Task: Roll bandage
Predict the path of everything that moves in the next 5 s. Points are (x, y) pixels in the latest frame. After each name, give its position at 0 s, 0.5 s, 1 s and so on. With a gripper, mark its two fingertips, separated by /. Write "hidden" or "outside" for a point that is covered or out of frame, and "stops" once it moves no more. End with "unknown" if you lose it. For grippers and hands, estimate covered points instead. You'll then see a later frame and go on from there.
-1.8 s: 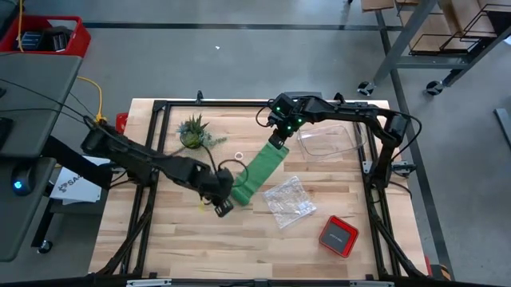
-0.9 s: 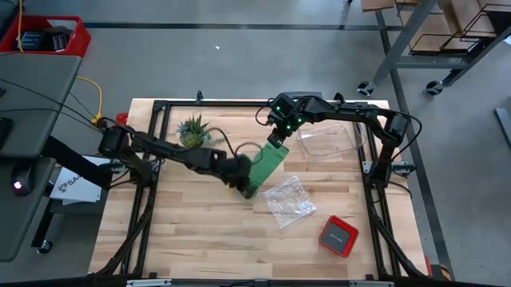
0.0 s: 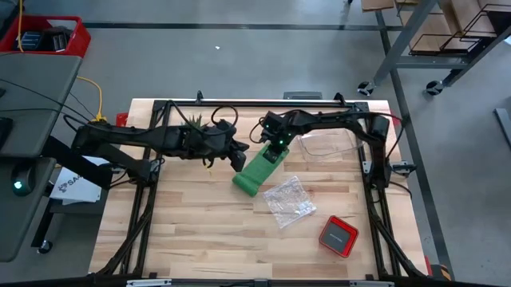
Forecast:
green bandage: (261, 169) (262, 169) (263, 168) (264, 168) (265, 167) (268, 163) (272, 158) (272, 157) (275, 154) stops
robot's left gripper: (248, 145)/(248, 145) (248, 147)/(248, 147) (243, 150)/(243, 150) (240, 157)/(240, 157) (236, 198)/(236, 198) (254, 181)/(254, 181) (264, 147)/(264, 147) (253, 175)/(253, 175) (257, 175)/(257, 175) (282, 134)/(282, 134) (272, 137)/(272, 137)
robot's right gripper: (270, 155)/(270, 155) (276, 151)/(276, 151) (275, 151)/(275, 151) (273, 140)/(273, 140) (280, 129)/(280, 129) (280, 127)/(280, 127) (282, 127)/(282, 127) (289, 118)/(289, 118) (297, 119)/(297, 119) stops

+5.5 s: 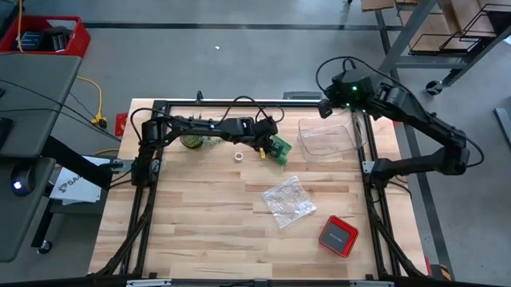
clear plastic bag: (289, 202) (289, 202) (289, 202) (289, 202) (289, 202) (289, 202) (289, 202) (289, 202) (279, 190) (267, 174) (266, 166)
robot's left gripper: (270, 149)/(270, 149) (270, 161)/(270, 161) (283, 139)/(283, 139) (275, 105)/(275, 105) (257, 123)/(257, 124) (249, 155)/(253, 162) (249, 167)/(255, 174) (250, 171)/(256, 177) (249, 148)/(252, 156) (230, 143)/(227, 155) (244, 152)/(239, 161)
robot's right gripper: (324, 92)/(324, 92) (329, 91)/(329, 91) (328, 91)/(328, 91) (325, 94)/(325, 94) (317, 135)/(317, 135) (322, 196)/(325, 190) (305, 196)/(311, 189) (301, 197)/(305, 191) (293, 184)/(293, 184) (281, 169)/(282, 169) (278, 162)/(278, 162)

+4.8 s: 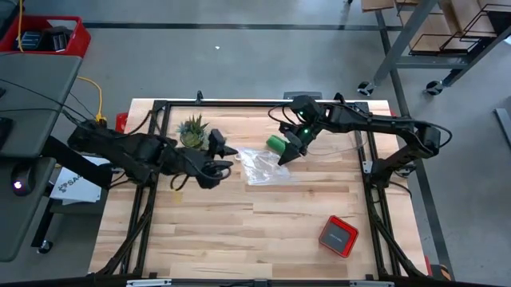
clear plastic bag: (266, 167) (266, 164) (254, 163) (242, 163) (252, 156) (262, 149) (268, 144) (268, 143) (268, 142) (267, 139) (267, 136)
robot's left gripper: (238, 151)/(233, 161) (254, 151)/(250, 160) (245, 154)/(245, 154) (237, 153)/(237, 153) (248, 139)/(248, 139) (261, 141)/(261, 141) (261, 139)/(261, 139) (261, 140)/(261, 140) (263, 139)/(263, 139) (263, 141)/(263, 141) (256, 137)/(256, 137)
robot's right gripper: (279, 163)/(279, 163) (277, 162)/(277, 162) (274, 148)/(274, 148) (283, 133)/(281, 127) (275, 128)/(274, 119) (271, 135)/(270, 126) (270, 138)/(269, 129) (266, 134)/(265, 125) (267, 133)/(266, 124) (271, 135)/(270, 126) (276, 138)/(276, 130)

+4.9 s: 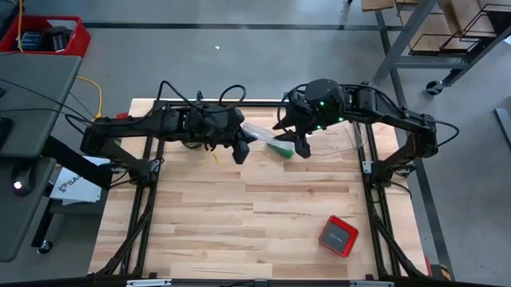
clear plastic bag: (267, 136) (267, 135) (267, 133) (267, 130) (267, 128) (266, 127) (271, 133) (275, 132) (278, 134) (273, 141) (274, 141)
robot's left gripper: (257, 137)/(257, 137) (257, 136)/(257, 136) (258, 129)/(258, 129) (257, 125)/(257, 125) (259, 119)/(259, 119) (260, 120)/(260, 120) (246, 139)/(249, 145) (254, 130)/(258, 144) (260, 126)/(262, 141) (243, 149)/(245, 162) (248, 147)/(245, 157)
robot's right gripper: (275, 138)/(274, 129) (280, 137)/(280, 129) (280, 141)/(279, 133) (276, 135)/(276, 129) (276, 133)/(276, 127) (277, 131)/(277, 131) (288, 121)/(288, 121) (287, 127)/(287, 127) (280, 124)/(280, 124) (286, 129)/(286, 129) (289, 129)/(289, 128)

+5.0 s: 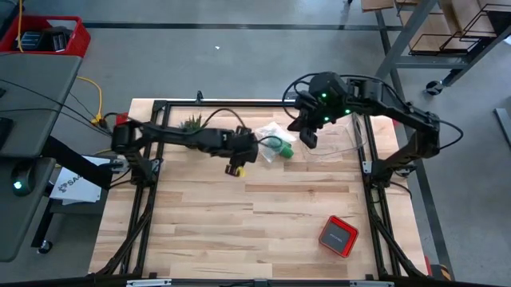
clear plastic bag: (274, 141) (274, 141) (275, 141) (274, 139) (273, 137) (271, 128) (269, 167) (273, 181) stops
clear plastic container: (331, 136) (331, 136) (331, 136) (331, 136) (331, 136) (331, 136) (331, 136) (331, 136) (331, 136) (327, 132) (318, 123)
robot's left gripper: (248, 147)/(245, 157) (255, 140)/(251, 149) (259, 135)/(254, 143) (257, 138)/(257, 138) (254, 132)/(254, 132) (261, 136)/(261, 136) (275, 140)/(275, 140) (256, 151)/(256, 151) (254, 175)/(254, 175) (250, 179)/(250, 179) (250, 185)/(250, 185)
robot's right gripper: (289, 129)/(289, 128) (290, 123)/(291, 121) (288, 121)/(289, 119) (285, 119)/(286, 117) (294, 119)/(294, 117) (283, 141)/(282, 130) (287, 147)/(283, 135) (308, 156)/(306, 145) (299, 176)/(302, 173) (289, 174)/(294, 173) (287, 176)/(293, 175)

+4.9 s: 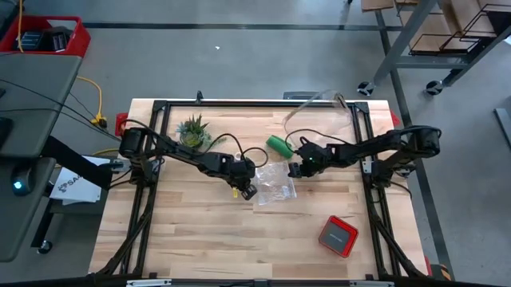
clear plastic container: (319, 122) (318, 129) (323, 145) (323, 151) (323, 152) (321, 148) (320, 142) (319, 136) (320, 132) stops
robot's left gripper: (249, 185)/(249, 185) (251, 185)/(251, 185) (251, 187)/(251, 187) (251, 186)/(251, 186) (252, 184)/(252, 184) (251, 185)/(251, 185) (252, 185)/(252, 185) (251, 189)/(251, 189) (248, 197)/(248, 197) stops
robot's right gripper: (288, 176)/(294, 175) (285, 178)/(291, 177) (282, 185)/(287, 184) (277, 184)/(280, 184) (296, 214)/(299, 212) (305, 192)/(312, 189) (296, 161)/(303, 158) (287, 180)/(293, 179) (280, 182)/(286, 180) (277, 182)/(281, 181) (275, 181)/(278, 181)

